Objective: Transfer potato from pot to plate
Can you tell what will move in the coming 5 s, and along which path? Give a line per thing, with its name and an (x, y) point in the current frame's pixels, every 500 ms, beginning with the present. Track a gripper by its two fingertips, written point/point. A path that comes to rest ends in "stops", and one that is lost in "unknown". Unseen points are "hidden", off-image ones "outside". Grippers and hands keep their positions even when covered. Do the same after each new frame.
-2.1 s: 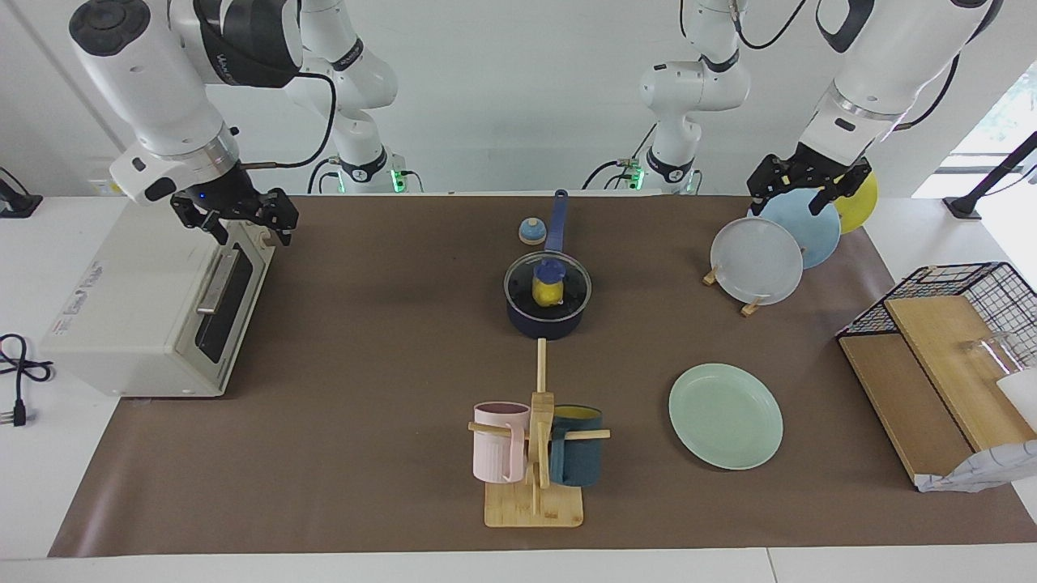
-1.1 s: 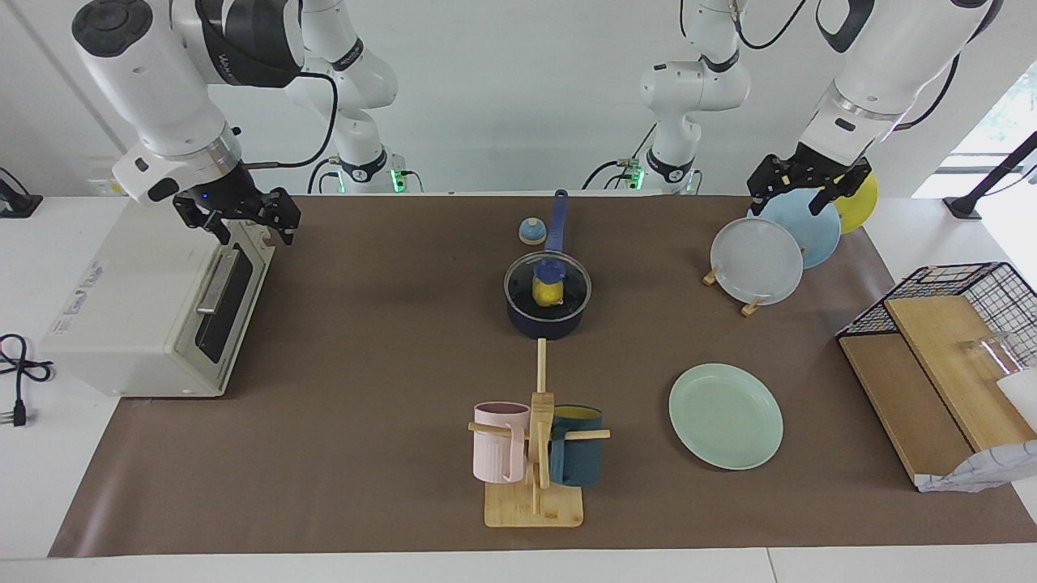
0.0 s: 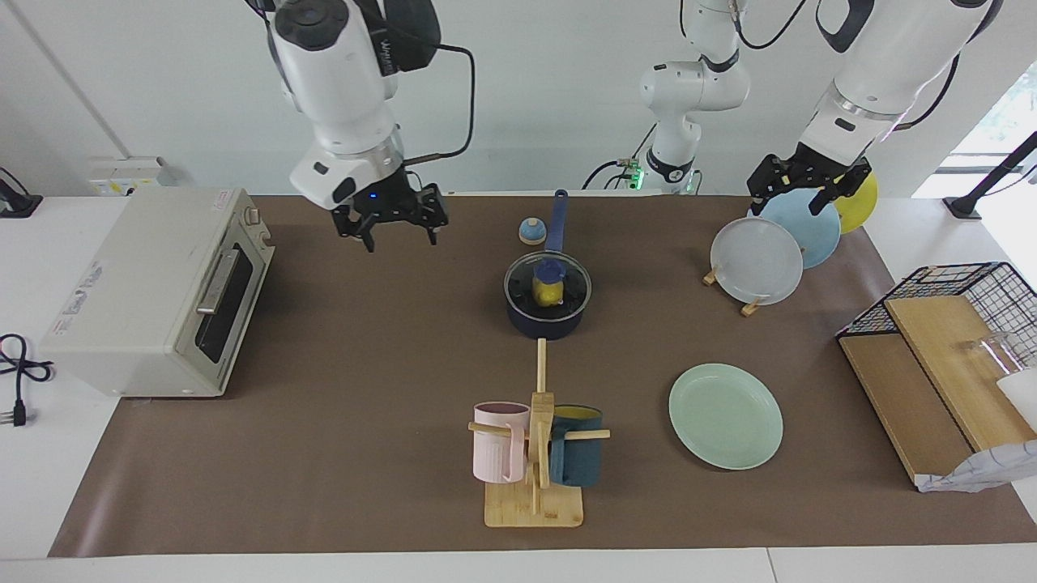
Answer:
glass lid with blue knob: (548, 283) (548, 283) (548, 283) (548, 283) (548, 283) (544, 282) (465, 315) (357, 349) (342, 343) stops
robot's left gripper: (759, 211)/(813, 210) (759, 211)/(813, 210) (759, 211)/(813, 210) (759, 211)/(813, 210) (759, 211)/(813, 210) (759, 211)/(813, 210) (755, 209)/(810, 208) (754, 205)/(809, 205) (668, 203)/(721, 205) (552, 243)/(599, 247) (530, 277)/(573, 280)
robot's right gripper: (398, 248)/(455, 242) (516, 259)/(568, 253) (528, 275)/(574, 269) (527, 283)/(571, 276) (535, 284)/(565, 279) (526, 282)/(557, 277) (430, 319)/(464, 312) (337, 349)/(370, 339) (325, 344)/(356, 333) (308, 341)/(354, 326) (270, 289)/(326, 280)

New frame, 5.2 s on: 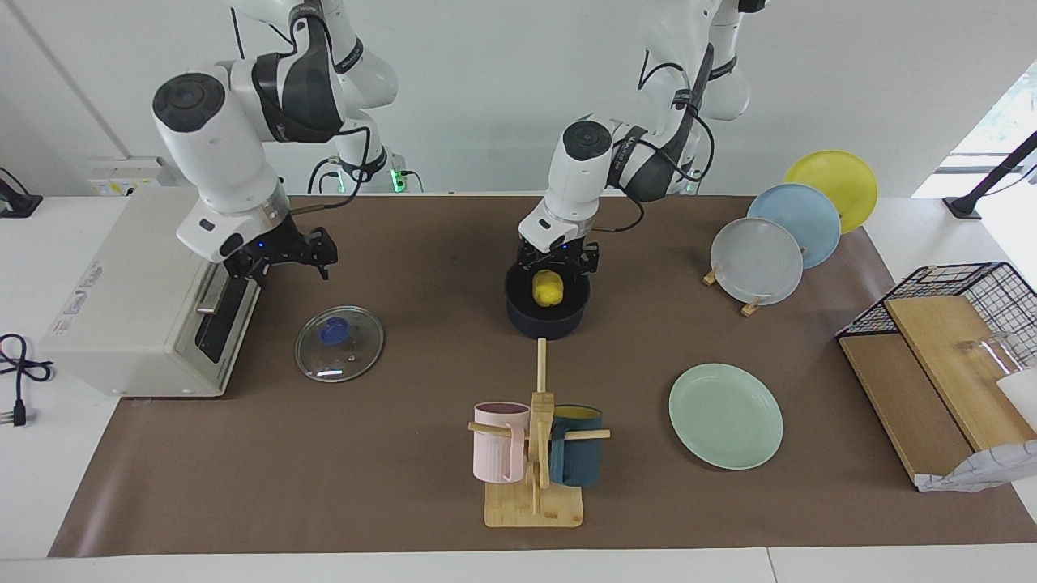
yellow potato: (548, 288) (548, 288) (548, 288) (548, 288) (547, 289) (539, 291) (547, 289) (562, 284) (647, 317) (737, 356) (731, 398)
robot's left gripper: (531, 277)/(573, 281) (535, 281)/(576, 281) (523, 279)/(564, 279) (521, 280)/(561, 280) (519, 283)/(560, 283) (520, 287)/(549, 288) (528, 288)/(555, 288) (547, 281)/(575, 279) (624, 291)/(655, 285) (725, 351)/(754, 346) (713, 400)/(742, 395)
robot's right gripper: (253, 268)/(311, 261) (233, 254)/(290, 251) (232, 245)/(289, 243) (225, 249)/(282, 248) (220, 247)/(276, 246) (217, 243)/(274, 243) stops

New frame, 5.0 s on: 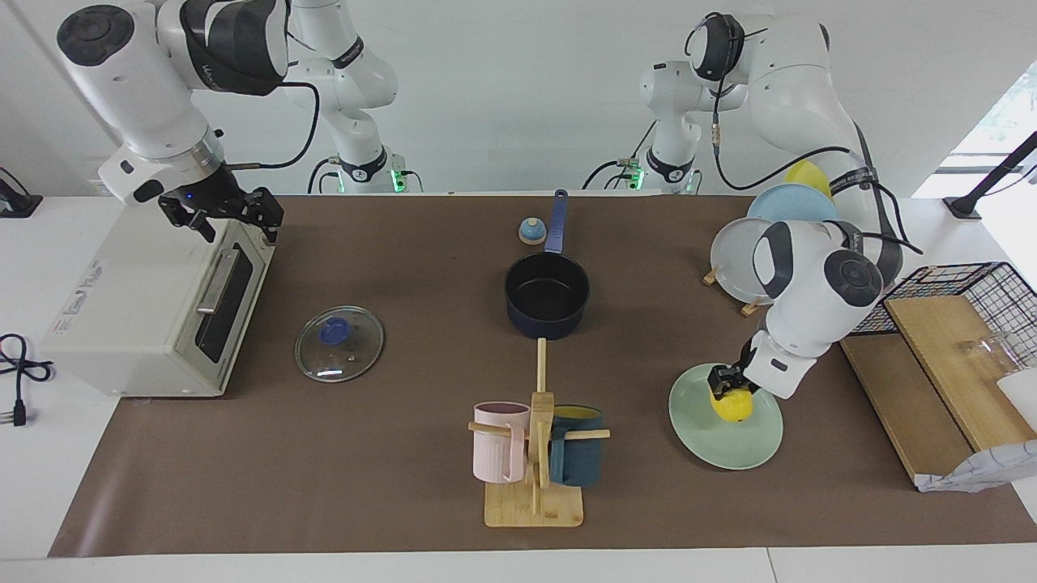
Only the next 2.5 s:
robot's left gripper: (712, 400)/(741, 396) (707, 401)/(738, 396) (723, 383)/(770, 376) (771, 263)/(824, 255) (752, 230)/(801, 222) (760, 231)/(810, 224)

